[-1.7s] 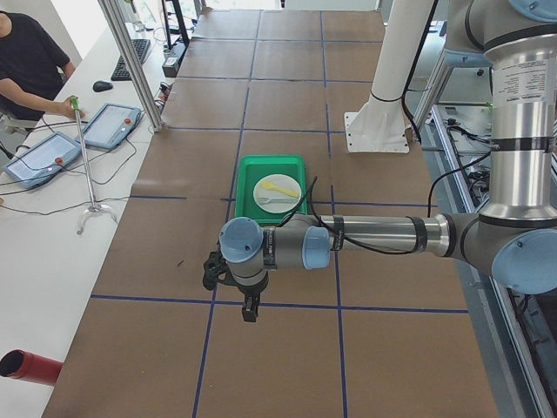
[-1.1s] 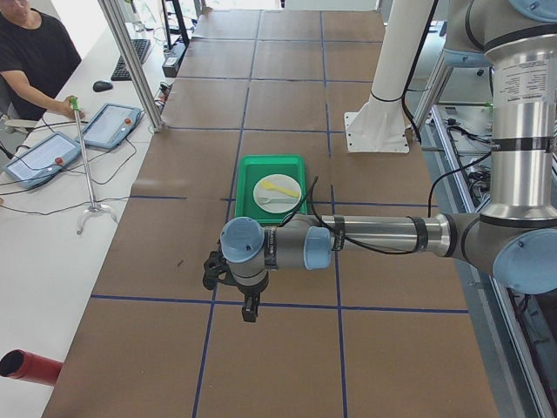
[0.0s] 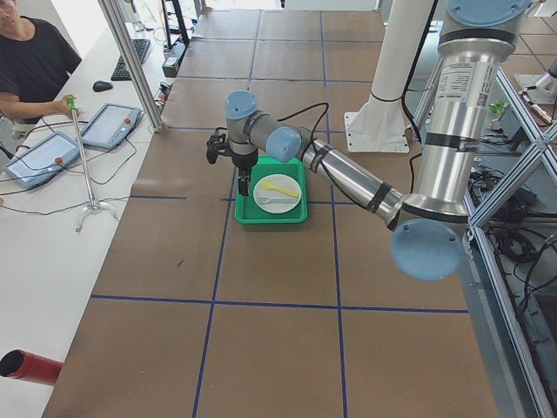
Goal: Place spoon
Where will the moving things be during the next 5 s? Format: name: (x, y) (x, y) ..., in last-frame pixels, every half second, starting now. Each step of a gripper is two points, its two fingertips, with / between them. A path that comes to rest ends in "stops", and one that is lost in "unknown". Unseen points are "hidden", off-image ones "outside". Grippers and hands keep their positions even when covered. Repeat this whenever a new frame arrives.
robot gripper: (243, 195)/(244, 191) (253, 192)/(254, 188) (264, 189)/(265, 186) (271, 192)/(271, 188) (274, 193)/(274, 189) (275, 193)/(275, 189) (276, 194)/(276, 190) (277, 193)/(277, 189) (277, 191)/(277, 188) (277, 189)/(277, 186) (274, 183)/(274, 181)

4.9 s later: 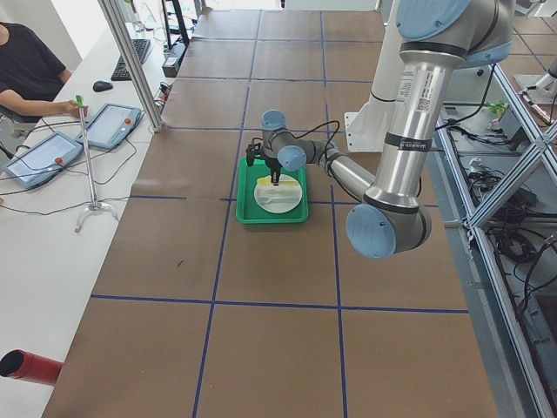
yellow plastic spoon: (276, 182) (272, 175) (269, 168) (267, 162) (271, 160) (273, 163) (275, 166) stops
robot gripper: (275, 185)/(275, 182) (272, 177)/(272, 175) (269, 170)/(269, 168) (267, 164)/(267, 162) (271, 162)/(271, 160) (273, 166)/(273, 163) (275, 170)/(275, 166) (271, 171)/(271, 167) (252, 166)/(252, 162) (233, 160)/(233, 156) (214, 183)/(213, 179)

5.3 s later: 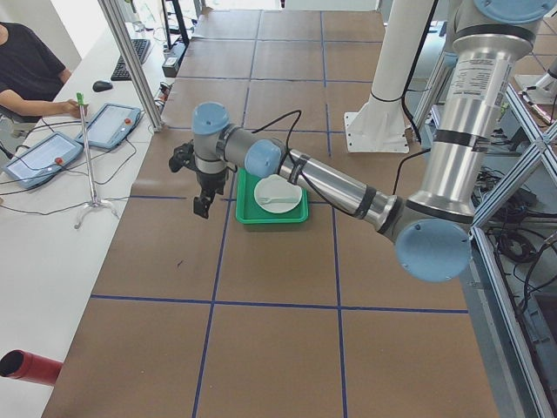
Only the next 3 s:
robot gripper: (202, 218)/(199, 212) (221, 299)/(220, 293) (241, 321)/(241, 316) (251, 330)/(253, 323) stops

